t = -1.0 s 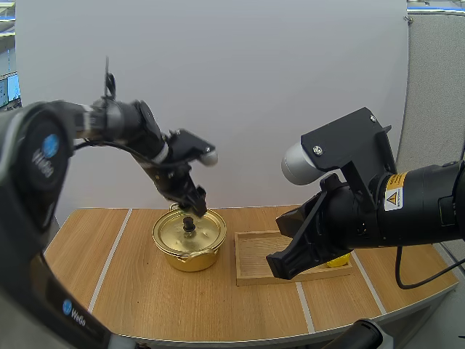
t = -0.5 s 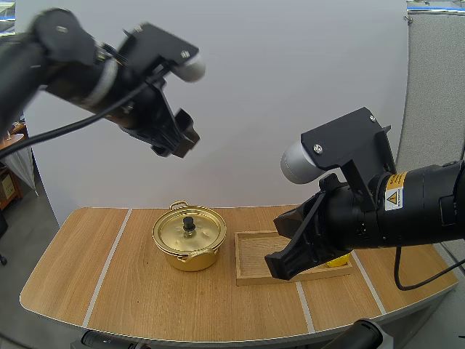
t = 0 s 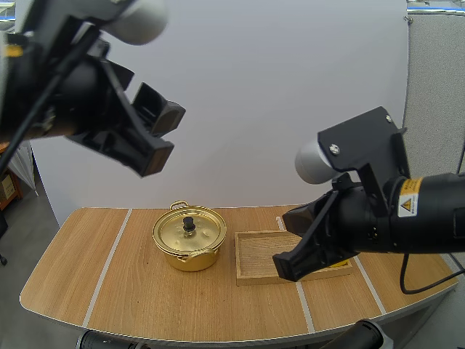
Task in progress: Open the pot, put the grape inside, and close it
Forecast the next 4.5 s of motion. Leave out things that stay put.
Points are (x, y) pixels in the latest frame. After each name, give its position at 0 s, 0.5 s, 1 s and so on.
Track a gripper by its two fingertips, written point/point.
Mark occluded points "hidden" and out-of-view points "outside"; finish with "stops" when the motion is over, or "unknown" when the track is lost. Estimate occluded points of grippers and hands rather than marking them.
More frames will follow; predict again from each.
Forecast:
robot's left gripper: (144, 93)/(185, 126) (109, 77)/(168, 116) (115, 176)/(171, 212) (147, 216)/(147, 216) (131, 178)/(131, 178) (138, 222)/(138, 222) (147, 242)/(147, 242) (136, 256)/(136, 256) stops
robot's right gripper: (281, 225)/(281, 225) (298, 217)/(298, 217) (304, 212)/(304, 212) (301, 211)/(301, 211) (304, 193)/(304, 193) (311, 236)/(311, 236) (306, 261)/(306, 261) (307, 265)/(307, 265) stops

